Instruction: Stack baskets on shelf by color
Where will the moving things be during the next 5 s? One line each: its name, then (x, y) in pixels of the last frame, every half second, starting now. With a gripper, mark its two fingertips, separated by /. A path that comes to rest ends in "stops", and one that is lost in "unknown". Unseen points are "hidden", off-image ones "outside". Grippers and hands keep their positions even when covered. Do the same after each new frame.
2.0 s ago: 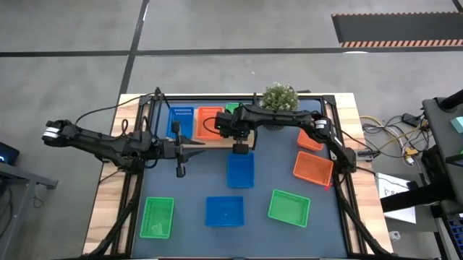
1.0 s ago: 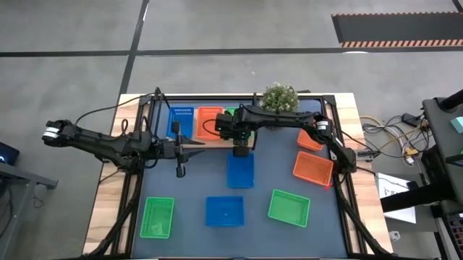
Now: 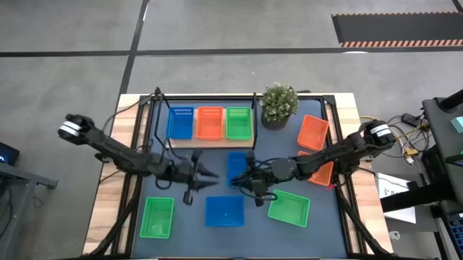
green plastic basket: (157, 217) (157, 217) (157, 217) (157, 217) (157, 217) (157, 217) (160, 212) (185, 191) (213, 146) (233, 117) (238, 111)
robot's left gripper: (219, 177)/(218, 182) (217, 204)/(218, 207) (180, 232)/(180, 232) (162, 243)/(163, 249) (153, 236)/(153, 246) (153, 231)/(153, 240) (157, 239)/(157, 239) (177, 216)/(177, 217) (212, 162)/(212, 162) (224, 133)/(224, 133) (230, 126)/(230, 126)
robot's right gripper: (231, 183)/(230, 181) (249, 177)/(248, 175) (249, 178)/(249, 176) (249, 178)/(249, 176) (249, 178)/(249, 176) (250, 178)/(249, 177) (250, 177)/(250, 175) (256, 168)/(256, 166) (270, 164)/(270, 162) (282, 159)/(282, 157) (283, 158)/(283, 156)

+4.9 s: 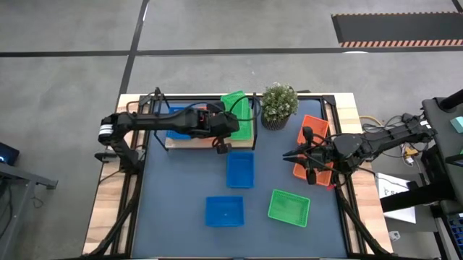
green plastic basket: (237, 110) (239, 115) (238, 120) stops
robot's left gripper: (230, 126)/(230, 126) (234, 130)/(234, 130) (234, 130)/(235, 132) (236, 137)/(237, 141) (239, 177)/(239, 181) (231, 172)/(230, 176) (215, 162)/(214, 166) (213, 160)/(212, 164) (223, 163)/(223, 167) (231, 173)/(231, 178) (233, 181)/(232, 186)
robot's right gripper: (283, 158)/(283, 156) (283, 158)/(283, 156) (283, 158)/(283, 156) (283, 158)/(283, 156) (277, 161)/(277, 159) (271, 159)/(271, 157) (259, 161)/(259, 161) (256, 169)/(256, 169) (246, 174)/(246, 174) (257, 148)/(257, 148) (262, 143)/(262, 143)

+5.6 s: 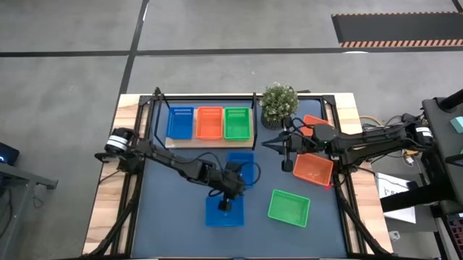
blue plastic basket: (241, 170) (241, 170) (241, 170) (240, 168) (225, 155) (190, 124) (181, 118) (180, 119) stops
robot's left gripper: (245, 190)/(244, 194) (248, 183)/(247, 189) (248, 183)/(248, 189) (248, 186)/(248, 186) (230, 172)/(230, 172) (195, 137)/(195, 137) (188, 131)/(188, 131) (187, 132)/(187, 132) (187, 131)/(187, 133) (186, 129)/(186, 133) (191, 125)/(193, 128)

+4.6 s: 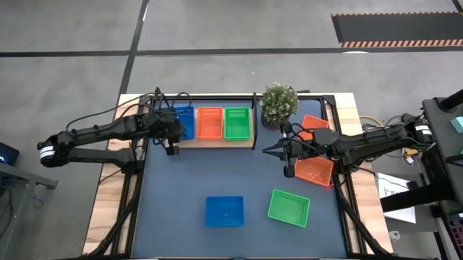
robot's left gripper: (187, 130)/(187, 134) (193, 126)/(194, 130) (192, 129)/(193, 132) (183, 123)/(184, 126) (188, 134)/(188, 134) (192, 129)/(192, 130) (215, 157)/(215, 157) (215, 164)/(215, 165) (215, 164)/(215, 165) (214, 155)/(214, 155) (197, 123)/(197, 124)
robot's right gripper: (262, 151)/(262, 151) (262, 151)/(262, 151) (262, 151)/(262, 151) (262, 151)/(262, 151) (262, 151)/(262, 151) (262, 151)/(262, 151) (262, 151)/(262, 151) (261, 171)/(261, 171) (282, 178)/(282, 178) (297, 171)/(298, 169) (292, 167)/(299, 164)

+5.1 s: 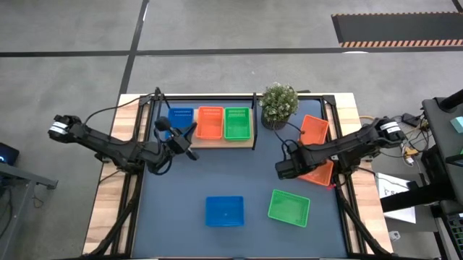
orange plastic basket: (313, 168) (312, 165) (314, 167) (310, 166) (281, 169) (251, 172) (231, 153) (216, 120) (214, 119) stops
robot's left gripper: (196, 123)/(196, 123) (195, 122)/(195, 123) (195, 123)/(195, 123) (195, 123)/(196, 123) (196, 123)/(196, 123) (196, 123)/(196, 123) (193, 124)/(193, 124) (180, 122)/(180, 122) stops
robot's right gripper: (293, 167)/(300, 165) (293, 168)/(300, 166) (293, 168)/(301, 166) (289, 169)/(293, 168) (282, 179)/(282, 179) (257, 198)/(257, 198) (239, 173)/(239, 173) (221, 140)/(221, 140) (213, 133)/(213, 133) (214, 133)/(214, 133) (216, 134)/(216, 130)

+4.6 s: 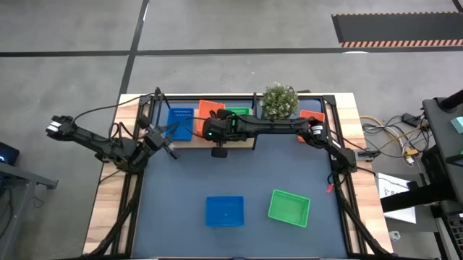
blue plastic basket: (224, 211) (224, 211) (224, 211) (224, 211) (224, 211) (224, 211) (224, 211) (224, 211) (224, 211) (224, 207) (224, 190)
robot's left gripper: (179, 122)/(179, 122) (180, 123)/(180, 123) (190, 133)/(190, 133) (200, 143)/(200, 143) (216, 166)/(216, 166) (222, 180)/(222, 180) (218, 191)/(218, 191) (207, 213)/(203, 218) (208, 211)/(201, 216) (211, 215)/(208, 217) (216, 207)/(215, 207)
robot's right gripper: (214, 133)/(214, 132) (218, 135)/(219, 131) (227, 163)/(227, 162) (235, 181)/(235, 181) (249, 174)/(249, 174) (253, 172)/(253, 172) stops

